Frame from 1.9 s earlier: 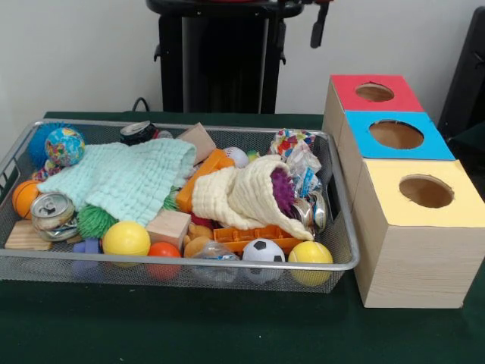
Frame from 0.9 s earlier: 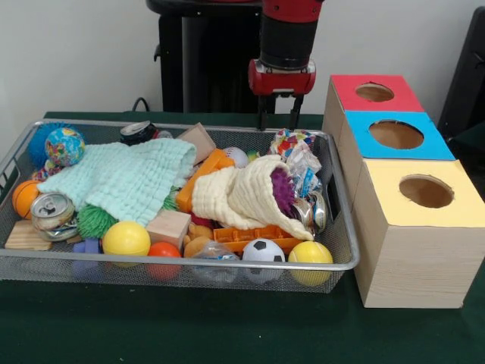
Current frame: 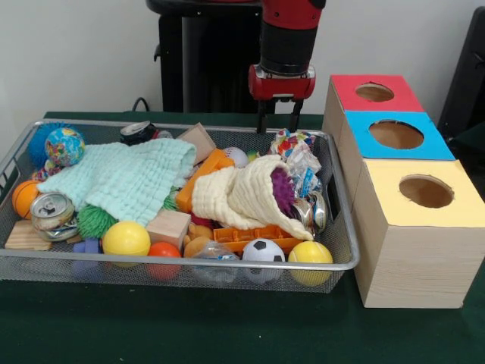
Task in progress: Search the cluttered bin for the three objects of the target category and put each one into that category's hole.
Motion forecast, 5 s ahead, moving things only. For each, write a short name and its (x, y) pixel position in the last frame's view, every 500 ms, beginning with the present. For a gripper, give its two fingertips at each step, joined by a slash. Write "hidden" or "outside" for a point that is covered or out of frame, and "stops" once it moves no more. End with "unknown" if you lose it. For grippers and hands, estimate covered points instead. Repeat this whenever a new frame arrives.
gripper: (287, 134)/(265, 135) (287, 116)/(264, 116) (281, 89)/(256, 89) (288, 91)/(263, 91) (306, 94)/(281, 94) (314, 107)/(290, 108) (312, 127)/(288, 128) (298, 141)/(274, 141) (284, 143)/(261, 143) (280, 146)/(257, 146) (280, 150)/(257, 150)

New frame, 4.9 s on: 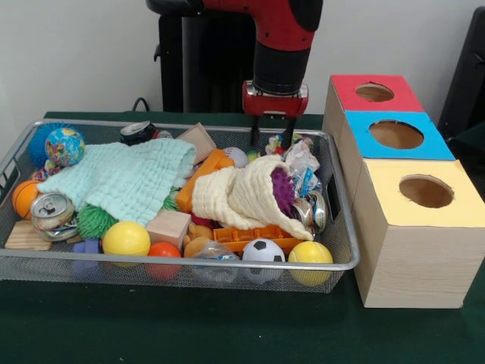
crumpled polka-dot paper: (293, 153) (294, 154) (296, 155) (311, 106) (332, 56) (363, 30) (409, 31) (435, 71) (439, 120) (441, 150) (442, 165)
gripper: (280, 150)/(259, 150) (279, 152)/(279, 152) (287, 147)/(287, 147) (311, 88)/(311, 88) (340, 16)/(340, 16) outside outside (445, 35)/(445, 35) (449, 89)/(449, 89) (447, 114)/(447, 114) (449, 128)/(449, 128)

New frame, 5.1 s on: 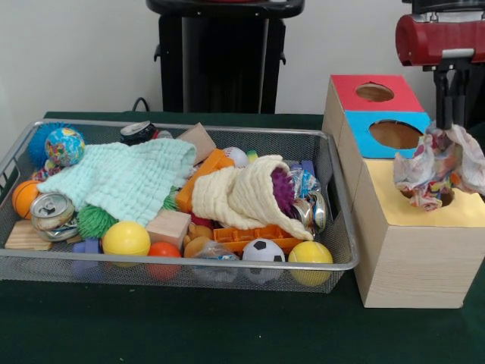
crumpled polka-dot paper: (443, 166) (442, 187) (438, 198) (437, 206) (428, 184) (426, 173) (428, 169) (429, 172) (429, 179) (425, 183) (424, 185)
gripper: (449, 126)/(449, 126) (449, 147)/(449, 147) (425, 175)/(425, 175) (400, 187)/(400, 187) (403, 179)/(403, 179) (427, 171)/(427, 171) (430, 171)/(430, 171) (430, 172)/(430, 172) (424, 183)/(424, 183) (408, 198)/(408, 198) (408, 201)/(408, 201)

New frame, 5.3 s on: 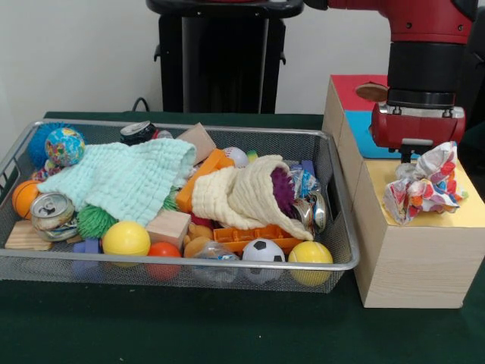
crumpled polka-dot paper: (424, 185) (424, 185) (426, 186) (431, 187) (436, 190) (436, 189) (429, 177) (414, 158) (410, 152) (411, 156) (413, 161)
gripper: (408, 201)/(408, 201) (408, 201)/(408, 201) (408, 201)/(408, 201) (411, 186)/(411, 186) (417, 163)/(417, 163) (417, 161)/(417, 161) (414, 154)/(414, 154) (409, 134)/(409, 134) (414, 132)/(414, 132) (417, 138)/(417, 138) (419, 143)/(419, 143)

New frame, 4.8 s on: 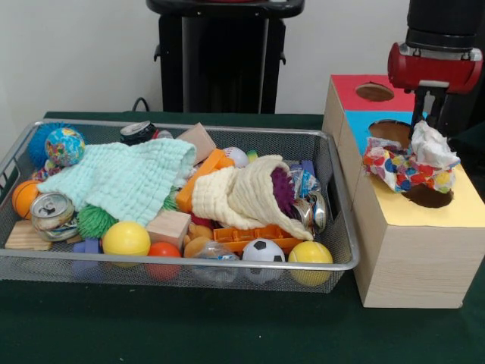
crumpled polka-dot paper: (411, 160) (415, 162) (417, 165) (422, 174) (419, 173) (419, 173) (425, 176) stops
gripper: (418, 141)/(418, 141) (420, 144)/(420, 144) (422, 148)/(422, 148) (431, 154)/(431, 154) (436, 155)/(431, 155) (453, 155)/(420, 153) (461, 140)/(428, 138) (471, 92)/(439, 90) (465, 61)/(465, 61) (477, 51)/(477, 51) (443, 69)/(443, 69)

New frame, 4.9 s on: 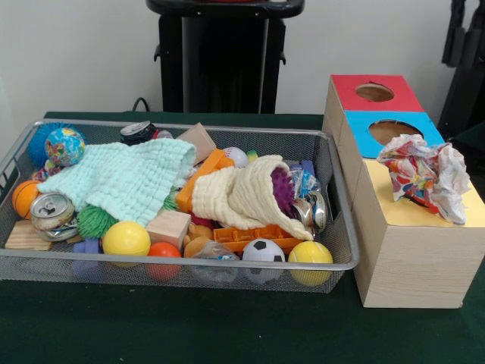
gripper: (456, 63)/(456, 63) (391, 103)/(391, 103) (398, 138)/(398, 138) (414, 150)/(414, 150) (416, 171)/(416, 171) (414, 190)/(414, 190) (410, 193)/(410, 193) (421, 190)/(421, 190) (422, 191)/(422, 191) (412, 200)/(412, 200) (412, 200)/(412, 200)

